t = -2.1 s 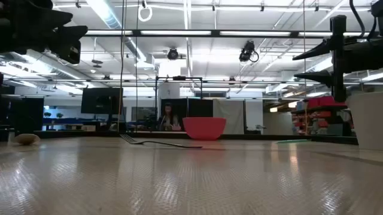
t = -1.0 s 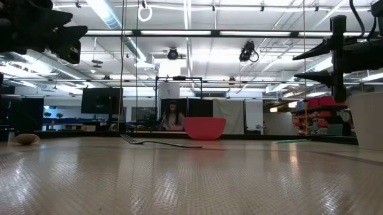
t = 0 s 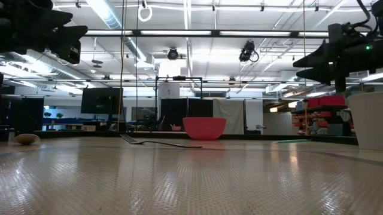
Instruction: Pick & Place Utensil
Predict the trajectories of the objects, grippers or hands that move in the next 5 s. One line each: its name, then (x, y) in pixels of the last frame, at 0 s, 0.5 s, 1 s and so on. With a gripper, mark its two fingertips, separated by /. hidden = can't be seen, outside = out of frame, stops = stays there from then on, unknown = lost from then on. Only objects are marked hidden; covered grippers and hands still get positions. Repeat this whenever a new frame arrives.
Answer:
red bowl: (205, 128) (205, 128) (205, 128) (205, 128) (205, 128) (205, 128) (205, 128) (205, 128) (205, 128) (204, 123) (199, 93)
robot's right gripper: (292, 66)/(296, 75) (292, 51)/(294, 58) (283, 45)/(283, 52) (268, 16)/(263, 24) (219, 45)/(219, 47) (197, 84)/(200, 82) (194, 97)/(197, 95) (201, 122)/(204, 119) (200, 124)/(203, 123) (201, 124)/(202, 123) (197, 89)/(197, 89)

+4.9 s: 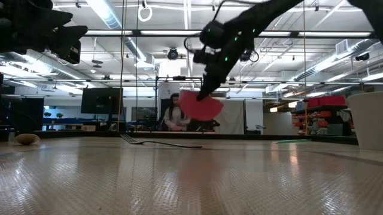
red bowl: (200, 106) (195, 51) (204, 32) (204, 35) (187, 47) (189, 75) (185, 62) (190, 56) (236, 77) (281, 98) (292, 111)
robot's right gripper: (197, 99)/(197, 99) (210, 25)/(210, 26) (218, 7)/(218, 7) (220, 13)/(220, 14) (238, 39)/(238, 39) (243, 62)/(243, 62) (236, 57)/(236, 57) (266, 40)/(266, 40) (318, 68)/(317, 68) (338, 88)/(338, 88) (351, 115)/(350, 115)

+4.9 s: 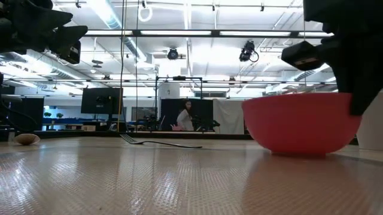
red bowl: (302, 123) (253, 62) (200, 83) (198, 109) (197, 112) stops
robot's right gripper: (353, 117)/(351, 117) (301, 51)/(300, 52) (272, 78)/(271, 79) (282, 94)/(266, 93) (298, 51)/(257, 53) outside outside (138, 63)/(146, 71) (138, 125)/(147, 123) (145, 142)/(154, 140) (147, 143)/(150, 142)

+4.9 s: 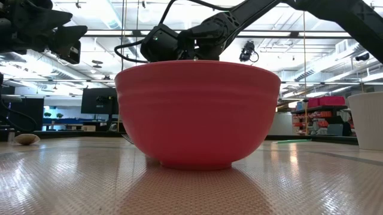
red bowl: (197, 112) (197, 112) (197, 112) (197, 112) (197, 112) (197, 112) (200, 110) (203, 109) (206, 107) (202, 109) (200, 110)
metal fork: (162, 142) hidden hidden (233, 53) (232, 40) (229, 66) (232, 79) (235, 92) (238, 105) (234, 105) (233, 105)
robot's right gripper: (146, 143)/(151, 142) (149, 142)/(150, 142) (160, 103)/(160, 103) (197, 58)/(197, 58) (224, 42)/(224, 43) (218, 72)/(218, 73) (217, 95)/(217, 95) (216, 95)/(216, 95) (229, 114)/(228, 114) (223, 111)/(221, 111) (222, 111)/(219, 111)

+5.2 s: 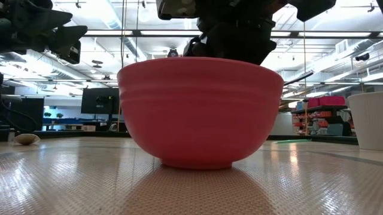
robot's right gripper: (222, 111)/(219, 111) (222, 111)/(219, 111) (223, 111)/(219, 111) (222, 111)/(219, 111) (224, 111)/(217, 111) (217, 95)/(211, 97) (218, 24)/(216, 26) (261, 77)/(260, 77) (286, 105)/(284, 104) (311, 74)/(310, 75) (359, 61)/(357, 66)

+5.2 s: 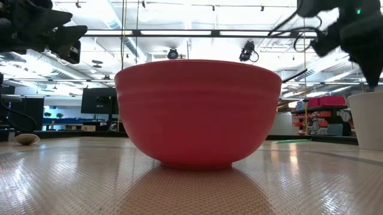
white cup: (375, 121) (370, 121) (340, 118) (333, 118) (332, 118) (332, 118) (328, 113) (321, 102) (313, 90) (305, 88) (300, 109)
robot's right gripper: (375, 84)/(377, 86) (361, 104)/(365, 105) (324, 91)/(327, 98) (358, 65)/(355, 71) outside outside (351, 126)/(358, 128) (310, 114)/(321, 119) (303, 97)/(311, 103) (293, 81)/(293, 90) (285, 102)/(288, 108)

